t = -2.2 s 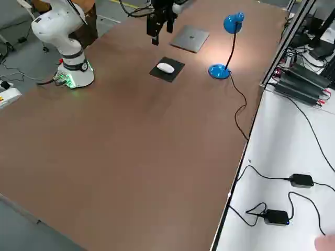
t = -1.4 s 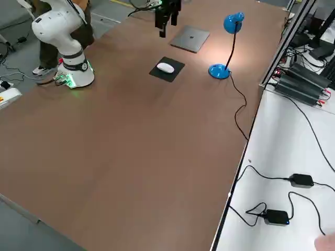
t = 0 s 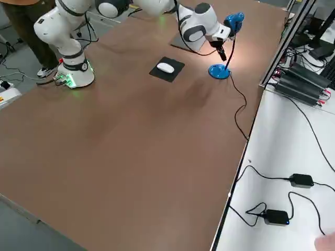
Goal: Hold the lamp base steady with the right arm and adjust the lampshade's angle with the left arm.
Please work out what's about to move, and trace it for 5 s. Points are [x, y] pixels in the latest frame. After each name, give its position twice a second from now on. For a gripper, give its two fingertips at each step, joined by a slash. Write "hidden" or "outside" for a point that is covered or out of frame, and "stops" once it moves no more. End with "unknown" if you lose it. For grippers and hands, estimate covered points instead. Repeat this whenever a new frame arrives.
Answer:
left gripper: [225, 60]/[229, 49] [229, 71]/[232, 59] [228, 71]/[231, 60] [228, 70]/[230, 63] [227, 69]/[228, 66] stops
right gripper: outside outside outside outside outside outside outside [230, 15]/[245, 17] [231, 17]/[246, 21] [232, 20]/[246, 24] [232, 21]/[245, 25]

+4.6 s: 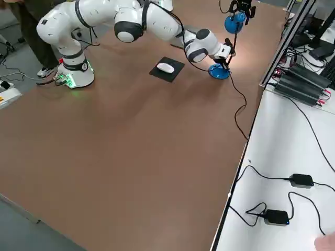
right gripper: [232, 20]/[246, 25] [232, 21]/[245, 25] [233, 21]/[245, 25] [234, 21]/[244, 25] [234, 22]/[243, 25] [234, 22]/[243, 25] [233, 22]/[241, 25] stops

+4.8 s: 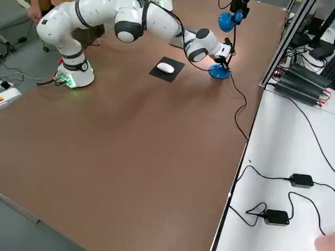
left gripper: [228, 69]/[229, 66] [228, 69]/[229, 66] [228, 69]/[229, 66] [228, 69]/[229, 66] [228, 69]/[229, 66] [228, 69]/[229, 66] [229, 70]/[230, 63] [228, 71]/[230, 61] [226, 72]/[229, 61] [224, 73]/[227, 61] [214, 71]/[217, 59]
right gripper: [232, 21]/[239, 25] [233, 20]/[238, 24] [234, 19]/[238, 24] [235, 16]/[241, 21] [236, 14]/[243, 19] outside outside outside outside outside outside

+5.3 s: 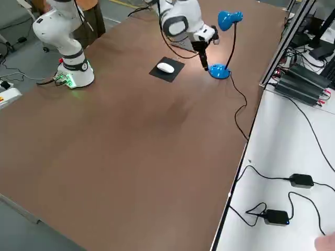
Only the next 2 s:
left gripper: [206, 70]/[210, 57] [186, 60]/[195, 48] [166, 51]/[179, 39] [154, 45]/[170, 34] [156, 44]/[171, 33]

